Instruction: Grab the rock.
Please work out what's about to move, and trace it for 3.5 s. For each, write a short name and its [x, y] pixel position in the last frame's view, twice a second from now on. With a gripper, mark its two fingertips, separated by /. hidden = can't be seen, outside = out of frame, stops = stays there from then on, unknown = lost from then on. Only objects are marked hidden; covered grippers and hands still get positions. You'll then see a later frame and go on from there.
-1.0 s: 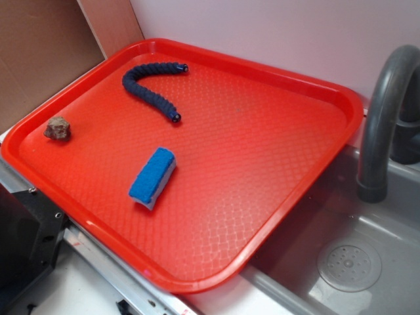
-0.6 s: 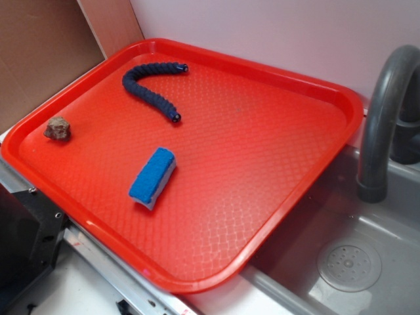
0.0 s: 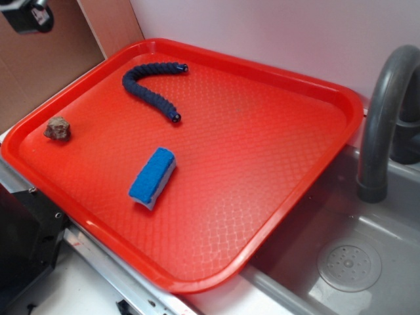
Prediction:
brown rock: [58, 129] [58, 129] [58, 129] [59, 129] [63, 128] [70, 121] [86, 82] [102, 43]
robot's right gripper: outside/[44, 27] [29, 88]/[78, 84] [44, 110]/[88, 110] [41, 116]/[83, 117] [58, 123]/[97, 123] [66, 127]/[94, 127] [68, 87]/[96, 88] [111, 42]/[136, 51]

